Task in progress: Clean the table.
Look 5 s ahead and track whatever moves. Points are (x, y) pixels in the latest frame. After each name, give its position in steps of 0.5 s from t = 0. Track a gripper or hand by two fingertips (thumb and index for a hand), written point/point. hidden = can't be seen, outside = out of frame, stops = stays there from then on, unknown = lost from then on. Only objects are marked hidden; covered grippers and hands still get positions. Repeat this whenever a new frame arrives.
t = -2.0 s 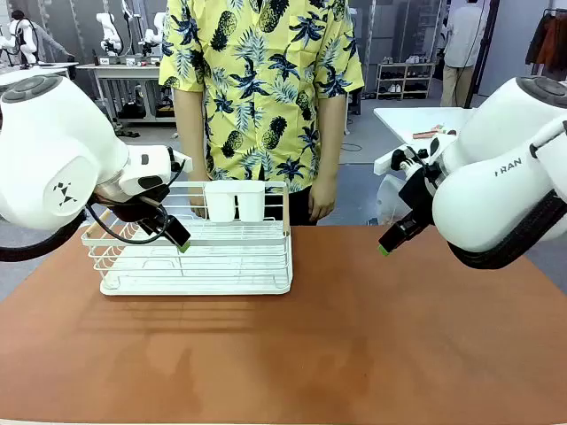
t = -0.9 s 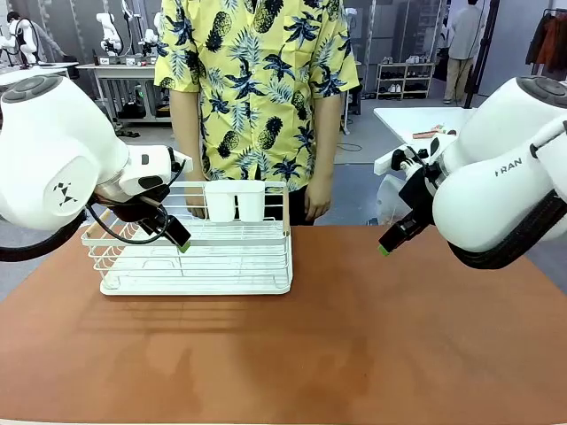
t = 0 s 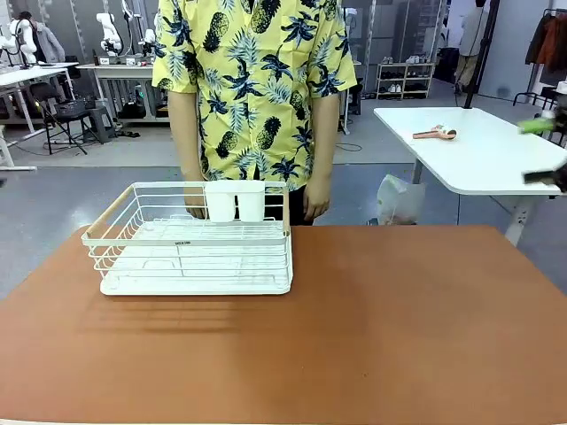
pink-handled lint roller: (436, 134) (436, 134) (436, 134) (436, 134) (436, 133) (420, 132) (330, 150) (285, 141) (330, 162) (432, 187) (439, 186)
hand on the left: (204, 211)/(201, 219) (204, 211)/(201, 219) (225, 207)/(220, 216) (264, 203)/(256, 213) (338, 201)/(326, 211) (339, 191)/(327, 203) (311, 162)/(308, 179) (275, 131)/(284, 147) (309, 137)/(300, 173) (219, 200)/(213, 211) (239, 202)/(234, 212)
hand on the right: (306, 211)/(306, 220) (306, 211)/(306, 220) (315, 194)/(316, 203) (341, 168)/(345, 175) (414, 130)/(421, 131) (415, 134)/(416, 142) (337, 147)/(340, 158) (297, 140)/(300, 154) (339, 154)/(326, 168) (439, 175)/(423, 195) (446, 174)/(431, 195)
robot's left gripper: outside/(6, 190) outside outside stops
robot's right gripper: (523, 178)/(520, 132) (536, 223)/(538, 176) (548, 215)/(552, 167) outside outside stops

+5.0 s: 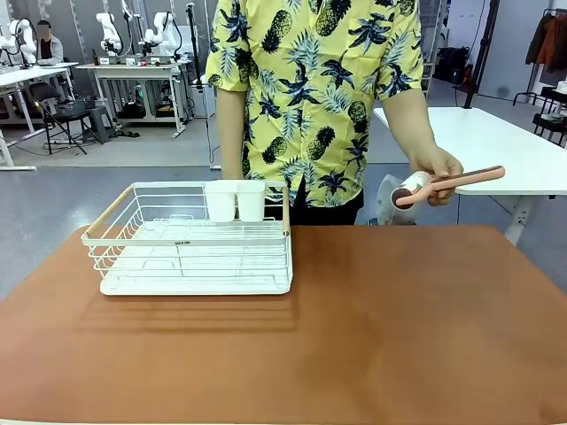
white wire dish rack: (193, 239) (193, 239) (193, 239) (193, 239) (193, 239) (193, 239) (193, 239) (193, 239) (193, 239) (198, 229) (212, 205)
pink-handled lint roller: (439, 186) (434, 181) (436, 175) (437, 174) (440, 175) (442, 175) (444, 176) stops
hand on the left: (239, 202)/(234, 212) (223, 203)/(218, 213) (216, 205)/(211, 217) (217, 205)/(211, 217) (217, 205)/(212, 217) (218, 205)/(212, 217) (218, 205)/(213, 217) (215, 206)/(210, 218) (193, 209)/(187, 220) (174, 202)/(164, 214) (176, 181)/(160, 196)
hand on the right: (446, 174)/(431, 195) (440, 168)/(426, 189) (441, 163)/(426, 182) (443, 162)/(428, 182) (446, 162)/(431, 182) (448, 163)/(433, 183) (450, 163)/(434, 184) (454, 163)/(437, 189) (390, 190)/(377, 208) (325, 211)/(317, 219) (333, 195)/(323, 208)
robot's right gripper: outside outside (542, 179)/(523, 125) (492, 189)/(474, 140) (480, 189)/(464, 140) (470, 185)/(459, 150) (464, 177)/(459, 162) stops

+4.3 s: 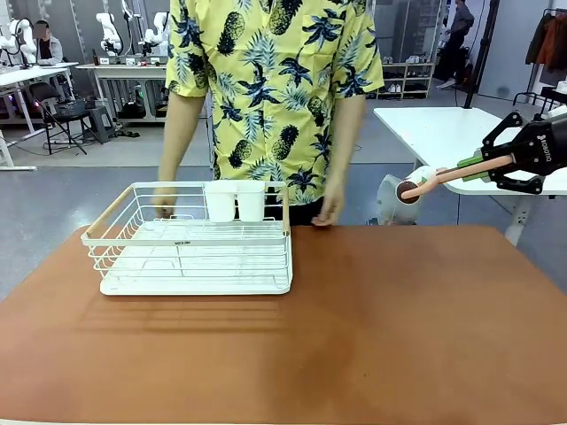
white wire dish rack: (193, 239) (206, 215) (220, 190) (233, 166) (259, 157) (281, 161) (273, 157) (273, 152) (282, 153) stops
pink-handled lint roller: (445, 179) (445, 179) (445, 179) (445, 179) (445, 179) (445, 179) (443, 178) (408, 186) (342, 218) (335, 228) (334, 229)
hand on the left: (173, 210)/(166, 220) (175, 189)/(162, 203) (177, 169)/(158, 186) (179, 149)/(154, 168) (201, 135)/(181, 155) (218, 141)/(205, 161) (215, 143)/(205, 160) (218, 140)/(209, 156) (226, 140)/(219, 156) stops
hand on the right: (322, 218)/(315, 224) (330, 201)/(321, 212) (337, 185)/(327, 201) (345, 168)/(333, 189) (356, 158)/(350, 179) (352, 156)/(353, 173) (335, 147)/(340, 163) (336, 144)/(341, 159) (345, 143)/(350, 160) stops
robot's right gripper: (464, 176)/(460, 166) (464, 176)/(460, 166) (464, 176)/(460, 166) (464, 176)/(460, 166) (464, 176)/(460, 166) (464, 176)/(460, 166) (464, 176)/(460, 166) (438, 162)/(431, 155) (353, 210)/(346, 205) (351, 215)/(344, 210) (351, 217)/(344, 213)

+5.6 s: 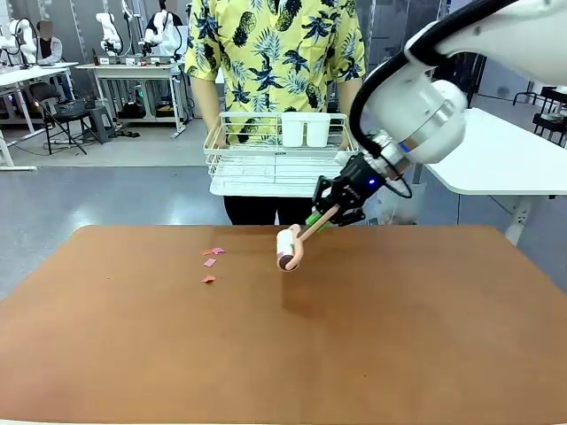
pink-handled lint roller: (299, 240) (272, 250) (262, 254) (256, 257) (223, 260) (179, 262) (185, 241) (213, 223) (254, 221) (294, 220) (289, 219)
pink paper scrap: (210, 262) (210, 262) (210, 262) (210, 262) hidden hidden hidden hidden hidden (274, 215) (269, 213)
robot's right gripper: (312, 231)/(306, 226) (284, 241)/(278, 235) (282, 248)/(276, 242) (275, 251)/(269, 245) (240, 253)/(235, 248) (192, 256)/(186, 251) (186, 251)/(180, 245) (254, 206)/(248, 200) (309, 210)/(303, 204) (311, 211)/(305, 205) (305, 211)/(299, 205)

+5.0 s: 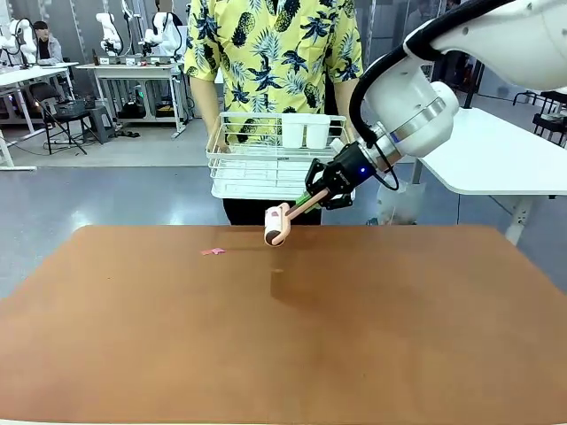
pink-handled lint roller: (289, 219) (286, 228) (282, 240) (268, 243) (230, 244) (185, 246) (171, 247) (207, 212) (263, 190) (384, 195) (419, 215)
red paper scrap: hidden hidden hidden hidden (231, 248) hidden hidden (208, 205) (246, 203) hidden (410, 239)
pink paper scrap: (269, 213) (272, 222) (270, 235) hidden hidden hidden hidden hidden hidden hidden hidden
pink paper scrap: (218, 251) (218, 251) (218, 251) (218, 251) (210, 248) (180, 238) hidden (211, 192) (248, 188) hidden (406, 216)
hand on the right: (342, 148)/(346, 163) (342, 148)/(346, 163) (342, 148)/(346, 163) (342, 148)/(346, 163) (342, 148)/(346, 163) (342, 148)/(346, 163) (342, 148)/(346, 163) (342, 151)/(347, 163) (344, 153)/(349, 165) (349, 153)/(354, 165) (353, 152)/(357, 164)
robot's right gripper: (305, 211)/(299, 205) (301, 219)/(296, 214) (297, 233)/(292, 228) (286, 236)/(280, 231) (245, 237)/(240, 232) (198, 240)/(192, 235) (183, 244)/(176, 239) (216, 195)/(209, 190) (279, 178)/(270, 174) (395, 179)/(385, 178) (439, 201)/(428, 201)

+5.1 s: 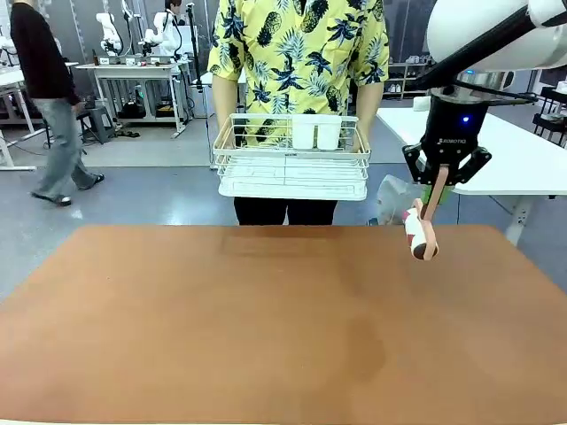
white wire dish rack: (292, 158) (291, 158) (286, 166) (276, 220) (277, 241) (277, 249) stops
pink-handled lint roller: (426, 219) (428, 220) (428, 220) (428, 220) (428, 220) (428, 220) (428, 220) (429, 220) (432, 218) (431, 204) (428, 212)
pink paper scrap: (406, 216) (408, 219) (408, 219) (408, 219) (408, 219) (408, 219) (408, 219) (410, 218) (420, 212) hidden hidden
hand on the left: (235, 145)/(227, 160) (235, 144)/(227, 159) (229, 148)/(220, 165) (199, 190)/(190, 210) (187, 207)/(178, 216) (207, 206)/(200, 217) (222, 212)/(217, 223) (209, 207)/(204, 219) (221, 212)/(218, 223) (214, 209)/(209, 220) (229, 212)/(226, 222)
hand on the right: (353, 151)/(358, 164) (353, 154)/(357, 166) (348, 162)/(353, 174) (353, 195)/(361, 212) (361, 206)/(369, 216) (349, 207)/(354, 218) (356, 210)/(360, 220) (328, 207)/(330, 218) (307, 207)/(307, 218) (325, 207)/(327, 218) (324, 208)/(326, 219)
robot's right gripper: (438, 201)/(427, 201) (440, 204)/(428, 203) (440, 203)/(429, 203) (440, 203)/(429, 203) (440, 203)/(429, 203) (440, 203)/(429, 203) (440, 203)/(429, 203) (440, 203)/(429, 203) (447, 200)/(436, 197) (447, 189)/(439, 183) (440, 202)/(435, 195)

